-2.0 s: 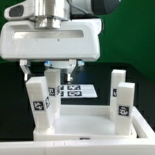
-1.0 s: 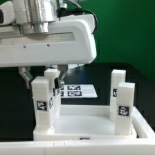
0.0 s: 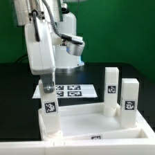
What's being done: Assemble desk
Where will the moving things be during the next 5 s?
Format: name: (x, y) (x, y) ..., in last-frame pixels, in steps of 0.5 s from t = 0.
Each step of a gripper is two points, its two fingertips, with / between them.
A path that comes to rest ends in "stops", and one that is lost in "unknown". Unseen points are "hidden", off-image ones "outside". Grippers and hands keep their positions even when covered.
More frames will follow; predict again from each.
white desk leg: (50, 107) (50, 107) (50, 107) (52, 107) (52, 108) (50, 108) (50, 108) (50, 108) (53, 108) (55, 108) (53, 109)
gripper: (49, 88)/(49, 92) (40, 89)/(59, 92) (36, 91)/(68, 90) (43, 91)/(64, 91) (51, 91)/(55, 94) (51, 91)/(53, 95) (42, 91)/(66, 95) (35, 90)/(67, 89) (43, 90)/(57, 91) (48, 90)/(53, 93) (46, 89)/(50, 95)

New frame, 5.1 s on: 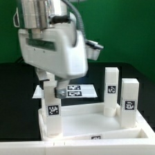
white desk leg: (53, 109) (53, 109) (54, 109) (55, 109) (55, 109) (54, 109) (54, 109) (53, 110) (53, 110) (50, 109) (47, 108)
white desk leg: (49, 96) (49, 96) (49, 96) (49, 96) (49, 96) (49, 96) (49, 96) (49, 96) (49, 96) (53, 95) (55, 94)
white desk leg: (111, 92) (111, 92) (111, 92) (111, 92) (111, 92) (111, 92) (111, 92) (111, 92) (111, 92) (118, 94) (120, 96)
white desk leg: (129, 104) (129, 104) (129, 104) (129, 104) (129, 104) (129, 104) (129, 104) (129, 104) (129, 104) (130, 107) (127, 110)
gripper: (46, 89)/(56, 96) (40, 91)/(70, 94) (41, 92)/(72, 91) (48, 91)/(58, 93) (47, 90)/(49, 94) (44, 90)/(61, 93) (37, 92)/(69, 93) (44, 94)/(65, 93) (49, 93)/(58, 96) (50, 92)/(52, 95) (56, 92)/(53, 96)

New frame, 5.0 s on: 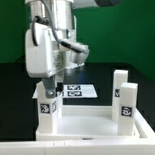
white desk leg: (47, 108) (48, 108) (50, 109) (52, 110) stops
white desk top: (87, 124) (87, 124) (88, 124) (90, 125) stops
white desk leg: (127, 110) (127, 110) (129, 109) (132, 109) stops
gripper: (56, 92)/(53, 96) (45, 92)/(64, 96) (39, 91)/(67, 95) (47, 91)/(55, 94) (51, 91)/(49, 95) (56, 92)/(46, 96) (53, 91)/(56, 98) (37, 93)/(60, 97) (44, 94)/(51, 97) (50, 94)/(44, 98) (51, 93)/(44, 97)

